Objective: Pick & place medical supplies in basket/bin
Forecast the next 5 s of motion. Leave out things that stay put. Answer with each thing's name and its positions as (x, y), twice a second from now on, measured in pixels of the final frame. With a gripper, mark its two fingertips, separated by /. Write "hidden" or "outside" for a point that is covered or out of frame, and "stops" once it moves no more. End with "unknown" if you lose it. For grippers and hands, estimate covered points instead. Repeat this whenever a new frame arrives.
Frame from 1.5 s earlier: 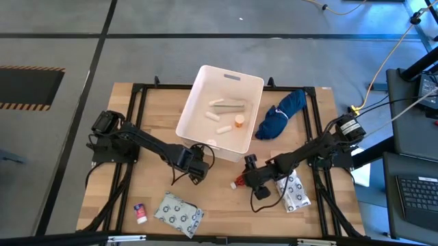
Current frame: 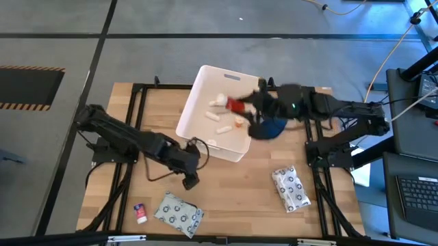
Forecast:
small red bottle: (231, 103) (223, 107) (215, 112) (211, 114) (209, 125) (204, 131) stops
robot's left gripper: (190, 168)/(197, 179) (191, 149)/(197, 160) (191, 149)/(196, 161) (192, 148)/(196, 162) (192, 151)/(195, 165) (187, 153)/(189, 167) (149, 167)/(162, 174) (130, 203)/(145, 205) (128, 211)/(143, 213) (136, 215)/(150, 218) (140, 215)/(149, 217)
robot's right gripper: (232, 113)/(234, 104) (211, 108)/(213, 100) (212, 117)/(214, 111) (214, 119)/(217, 112) (214, 120)/(218, 111) (215, 118)/(219, 108) (226, 109)/(231, 98) (233, 104)/(237, 93) (232, 111)/(236, 99) stops

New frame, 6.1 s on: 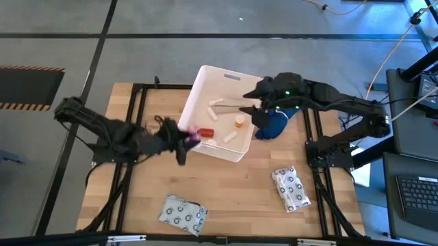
pink bottle with white cap: (193, 133) (208, 103) (216, 96) hidden hidden hidden (214, 126) stops
robot's left gripper: (196, 136)/(200, 142) (209, 99)/(212, 107) (212, 95)/(212, 103) (217, 111)/(214, 118) (218, 119)/(215, 125) (218, 112)/(213, 121) (223, 100)/(219, 111) (222, 103)/(223, 114) (213, 148)/(213, 149) (203, 175)/(203, 175) (228, 175)/(228, 175)
robot's right gripper: (239, 110)/(243, 98) (249, 121)/(251, 109) (251, 121)/(255, 111) (252, 121)/(255, 112) (252, 121)/(255, 112) (252, 122)/(256, 113) (254, 126)/(257, 117) (266, 140)/(271, 133) (270, 151)/(275, 143) (278, 163)/(282, 156) (289, 170)/(298, 165)

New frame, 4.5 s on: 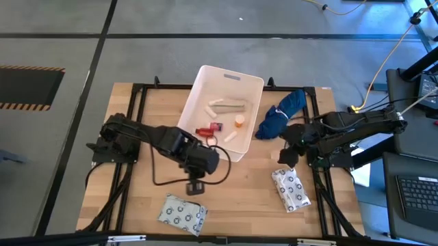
pink bottle with white cap: (215, 126) (215, 126) (215, 126) (216, 125) (216, 123) (216, 120) stops
white patterned packet: (291, 189) (291, 189) (291, 189) (289, 190) (285, 191) (281, 191) (280, 190) (278, 192) (277, 183) (260, 134) (227, 103)
robot's left gripper: (203, 175)/(203, 175) (228, 175)/(228, 175) (241, 176)/(241, 176) (237, 176)/(237, 176) (237, 176)/(237, 176) (237, 175)/(237, 176) (238, 174)/(238, 174) (238, 172)/(238, 172) (244, 170)/(244, 170) (225, 154)/(225, 154) (212, 145)/(212, 145)
robot's right gripper: (278, 163)/(282, 156) (289, 170)/(298, 165) (290, 177)/(298, 171) (287, 182)/(295, 176) (280, 179)/(285, 173) (276, 177)/(280, 173) (277, 176)/(279, 175) (273, 179)/(274, 178) (273, 172)/(273, 169) (264, 126)/(264, 122) (233, 85)/(235, 82)

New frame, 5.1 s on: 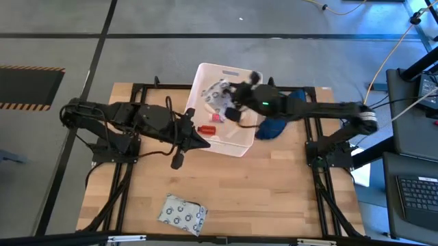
white patterned packet: (220, 98) (222, 116) (229, 126) stops
grey patterned packet: (183, 215) (183, 215) (183, 215) (183, 215) (183, 215) (183, 215) (183, 215) (183, 215) (190, 208) (202, 197) (208, 193)
robot's left gripper: (211, 145)/(211, 145) (207, 147)/(207, 147) (206, 147)/(206, 147) (206, 147)/(206, 147) (197, 146)/(197, 151) (187, 160)/(186, 168) (176, 192)/(177, 202) (170, 210)/(170, 218) (176, 200)/(176, 204) (197, 179)/(195, 182) (202, 178)/(199, 180)
robot's right gripper: (226, 87)/(228, 83) (219, 111)/(219, 108) (223, 118)/(223, 113) (224, 118)/(225, 106) (222, 110)/(227, 98) (256, 119)/(260, 108) (259, 129)/(263, 118) (259, 136)/(262, 125) (269, 162)/(269, 154) (257, 180)/(261, 171) (231, 192)/(236, 185)

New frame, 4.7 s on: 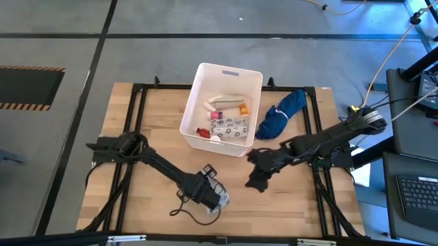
grey patterned packet: (207, 193) (208, 193) (207, 197) (206, 199) (206, 200) (205, 198) (204, 195) (204, 192) (206, 183) (206, 158) (214, 118)
robot's left gripper: (200, 180)/(198, 181) (201, 179)/(199, 180) (200, 184)/(198, 185) (200, 188)/(199, 188) (201, 188)/(200, 188) (201, 186)/(201, 187) (201, 180)/(201, 180) (206, 170)/(205, 170) (196, 148)/(196, 149) (185, 139)/(185, 140) (172, 139)/(172, 140)
robot's right gripper: (247, 186)/(250, 178) (224, 194)/(230, 188) (214, 202)/(221, 199) (210, 205)/(216, 202) (212, 201)/(219, 198) (214, 198)/(215, 198) (214, 197)/(214, 197) (214, 196)/(214, 196) (213, 192)/(213, 192) (214, 181)/(214, 181) (231, 123)/(231, 123)

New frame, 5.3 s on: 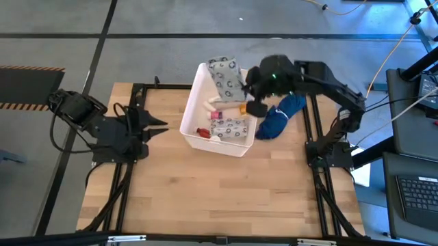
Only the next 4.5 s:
grey patterned packet: (227, 80) (228, 96) (227, 117) (226, 124) stops
robot's left gripper: (168, 125)/(169, 130) (167, 114)/(169, 119) (168, 110)/(170, 115) (168, 110)/(170, 115) (165, 105)/(168, 110) (164, 108)/(167, 114) (162, 122)/(163, 128) (149, 123)/(147, 128) (145, 120)/(143, 125) (144, 107)/(145, 112)
robot's right gripper: (242, 91)/(242, 91) (242, 96)/(242, 96) (235, 112)/(235, 112) (233, 116)/(233, 116) (235, 118)/(235, 113) (223, 106)/(223, 98) (227, 132)/(225, 121) (230, 149)/(229, 139) (262, 151)/(260, 142) (282, 126)/(281, 118)

